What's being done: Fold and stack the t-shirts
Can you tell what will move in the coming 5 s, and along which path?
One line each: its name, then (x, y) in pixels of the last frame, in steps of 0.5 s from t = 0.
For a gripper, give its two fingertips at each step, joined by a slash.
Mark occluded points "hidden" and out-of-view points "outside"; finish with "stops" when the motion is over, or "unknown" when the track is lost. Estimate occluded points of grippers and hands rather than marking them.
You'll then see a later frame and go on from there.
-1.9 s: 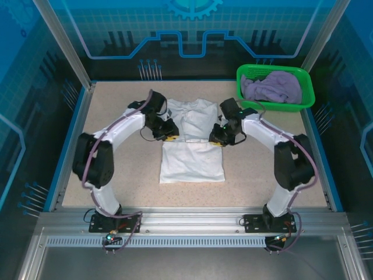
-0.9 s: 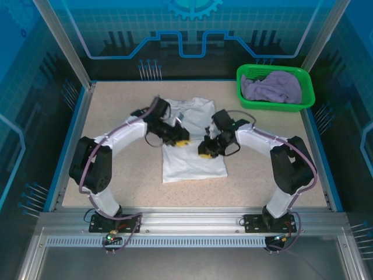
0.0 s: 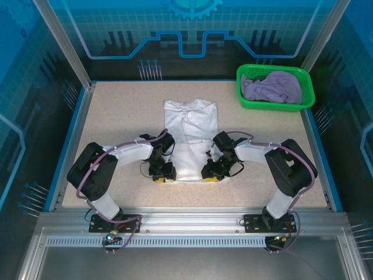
white t-shirt: (193, 142) (194, 143) (194, 143) (194, 143) (194, 143) (191, 147) (190, 157) (189, 148) (190, 138) (188, 133) (186, 130)
robot's left gripper: (164, 182)/(172, 181) (156, 183)/(166, 178) (164, 190)/(171, 184) (166, 185)/(171, 181) (167, 181)/(169, 179) (164, 186)/(165, 185) (157, 199)/(158, 198) (163, 168)/(163, 168) (166, 125)/(166, 125) (151, 112)/(157, 104) (168, 111)/(172, 106)
robot's right gripper: (203, 180)/(208, 181) (225, 166)/(232, 171) (224, 180)/(231, 184) (225, 180)/(231, 183) (227, 178)/(228, 178) (224, 183)/(225, 183) (227, 198)/(227, 198) (224, 166)/(225, 166) (215, 117)/(215, 117) (207, 108)/(213, 113) (194, 120)/(197, 122)

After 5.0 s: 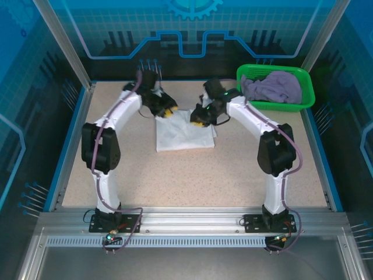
white t-shirt: (185, 130) (185, 138) (184, 150) (184, 151) (184, 149) (184, 148) (184, 147) (184, 147) (177, 140) (163, 130) (148, 120)
robot's left gripper: (171, 113)/(176, 109) (172, 150)/(176, 147) (164, 153)/(172, 149) (166, 135)/(170, 132) (154, 119)/(165, 111) (163, 172)/(171, 168) (148, 172)/(160, 168) (149, 142)/(161, 138) (158, 137)/(160, 137) (123, 113)/(125, 112) (109, 102)/(112, 102)
robot's right gripper: (192, 123)/(195, 124) (195, 149)/(196, 149) (191, 148)/(195, 149) (198, 134)/(200, 135) (199, 128)/(204, 131) (199, 168)/(205, 170) (211, 168)/(217, 170) (217, 150)/(225, 152) (220, 154)/(228, 156) (224, 153)/(232, 156) (222, 145)/(230, 149)

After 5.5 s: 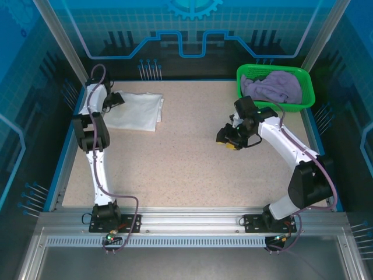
white t-shirt: (132, 111) (131, 111) (130, 111) (124, 108) (119, 107) (119, 106) (118, 102) (118, 99) stops
robot's left gripper: (102, 113)/(118, 105) (127, 102)/(144, 94) (128, 116)/(145, 111) (117, 113)/(133, 108) (115, 111)/(132, 105) (113, 118)/(129, 111) (114, 119)/(130, 112) (113, 120)/(129, 113) (118, 133)/(135, 122) (108, 137)/(128, 131) (116, 130)/(134, 127)
robot's right gripper: (218, 143)/(226, 147) (217, 148)/(224, 151) (217, 148)/(224, 152) (217, 147)/(225, 151) (216, 142)/(224, 146) (214, 142)/(222, 146) (215, 145)/(222, 149) (219, 140)/(227, 144) (251, 131)/(273, 137) (253, 142)/(274, 143) (242, 131)/(261, 129)

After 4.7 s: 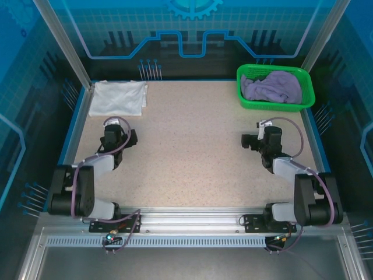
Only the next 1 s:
robot's left gripper: (111, 137)/(130, 133) (120, 136)/(138, 134) (122, 131)/(141, 131)
robot's right gripper: (246, 136)/(266, 136) (238, 136)/(257, 132) (240, 131)/(259, 128)

